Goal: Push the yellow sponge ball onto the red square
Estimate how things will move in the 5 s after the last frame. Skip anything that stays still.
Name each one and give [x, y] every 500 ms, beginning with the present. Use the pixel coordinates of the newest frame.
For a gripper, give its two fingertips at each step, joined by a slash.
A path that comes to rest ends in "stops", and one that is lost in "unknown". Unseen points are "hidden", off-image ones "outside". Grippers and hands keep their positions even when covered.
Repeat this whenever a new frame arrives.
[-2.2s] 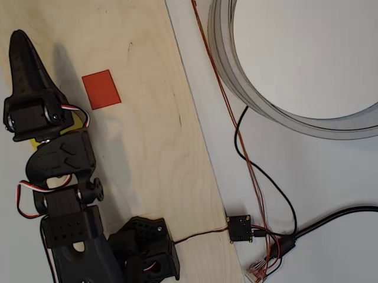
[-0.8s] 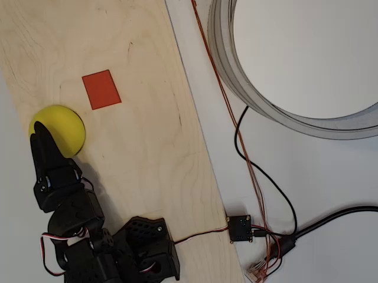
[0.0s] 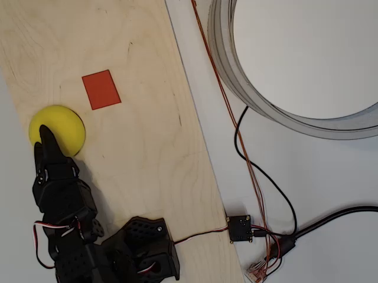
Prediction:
yellow sponge ball: [57, 131] [58, 132] [58, 132] [58, 131] [58, 125] [58, 121] [57, 123] [56, 124] [56, 124] [57, 119] [65, 104]
gripper: [37, 139]/[41, 128] [38, 126]/[41, 114] [44, 126]/[48, 113] [47, 127]/[52, 114] [47, 115]/[51, 103] [60, 96]/[63, 85] [61, 96]/[65, 83] [42, 131]/[47, 117] [37, 141]/[43, 127] [35, 130]/[40, 116] [50, 111]/[54, 97]

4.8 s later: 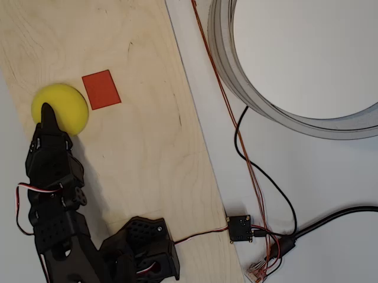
yellow sponge ball: [60, 110] [72, 95] [81, 90] [88, 87] [94, 85] [98, 86] stops
gripper: [42, 120]/[47, 106] [55, 105]/[60, 92] [69, 97]/[75, 85] [84, 93]/[90, 81] [91, 92]/[98, 81] [93, 95]/[100, 84] [90, 92]/[96, 80] [83, 59]/[88, 45] [81, 52]/[86, 38] [82, 52]/[88, 38] [83, 59]/[88, 45]

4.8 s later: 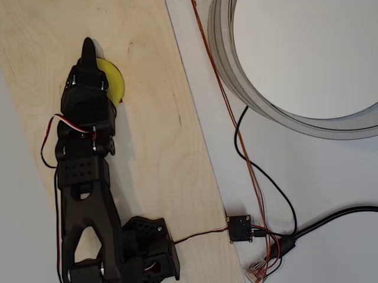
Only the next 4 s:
gripper: [83, 56]/[89, 41] [85, 64]/[90, 51] [83, 65]/[88, 51] [60, 39]/[59, 26] [36, 43]/[24, 36] [34, 53]/[25, 52] [32, 58]/[16, 56] [43, 56]/[42, 56] [34, 67]/[12, 71]

